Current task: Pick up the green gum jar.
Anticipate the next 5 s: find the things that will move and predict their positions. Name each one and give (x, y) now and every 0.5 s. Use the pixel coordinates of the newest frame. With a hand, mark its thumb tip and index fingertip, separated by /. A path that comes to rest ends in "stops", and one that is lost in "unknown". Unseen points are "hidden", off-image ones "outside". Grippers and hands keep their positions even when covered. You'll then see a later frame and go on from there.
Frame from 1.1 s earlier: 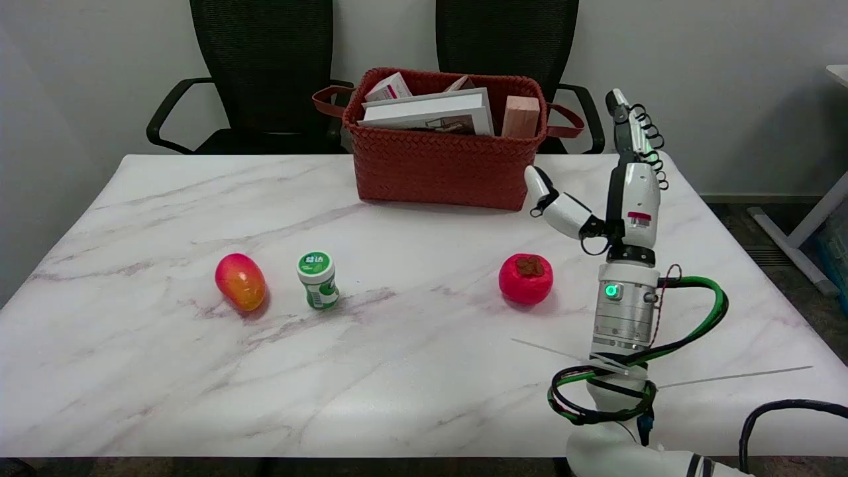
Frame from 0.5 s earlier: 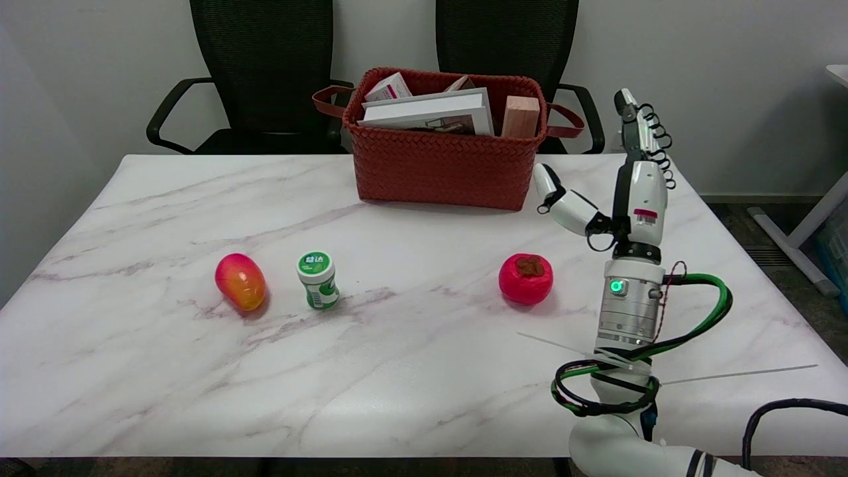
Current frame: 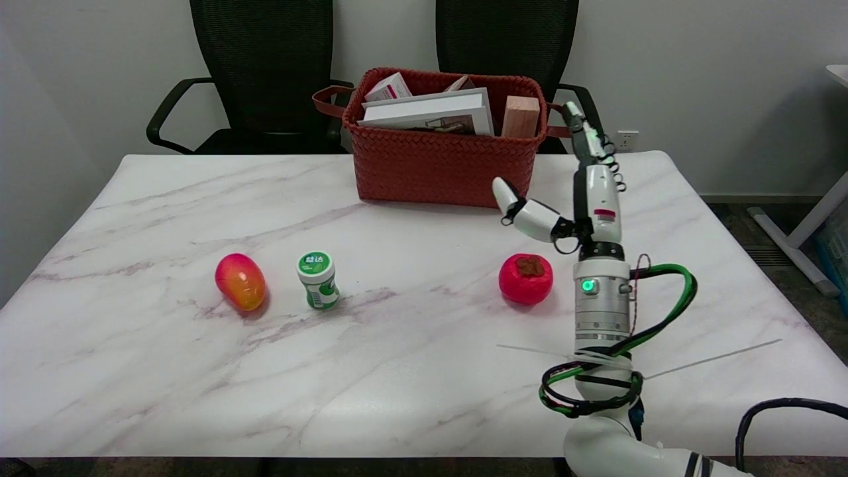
five-fingered robot hand: (498, 182)/(567, 105) (446, 206)/(506, 131) (406, 222)/(457, 150) (374, 233)/(425, 161) (348, 248)/(403, 170) (327, 270)/(382, 178) (308, 278)/(362, 188) (300, 288)/(349, 201) (293, 295)/(342, 208) (288, 298)/(338, 212) (284, 300)/(334, 215)

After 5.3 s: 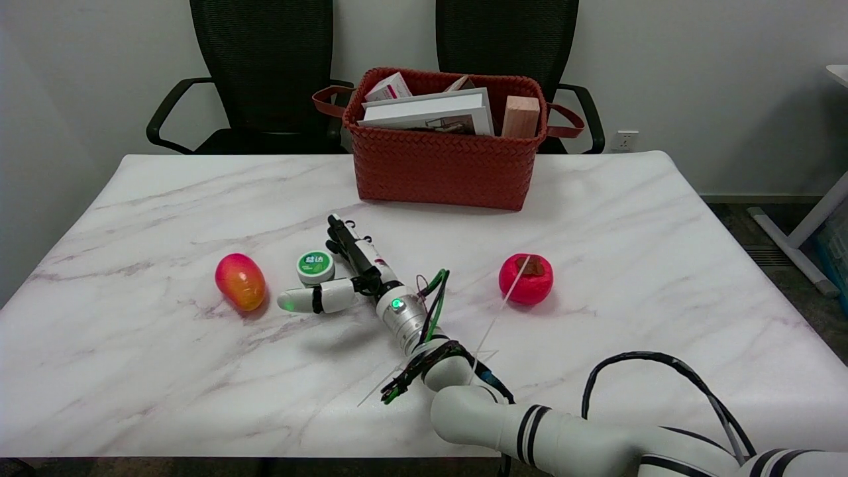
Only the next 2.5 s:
five-fingered robot hand: (281, 301)/(331, 217) (274, 299)/(327, 218) (271, 292)/(307, 235) (268, 280)/(297, 246) (265, 268)/(298, 246) (264, 261)/(299, 246)

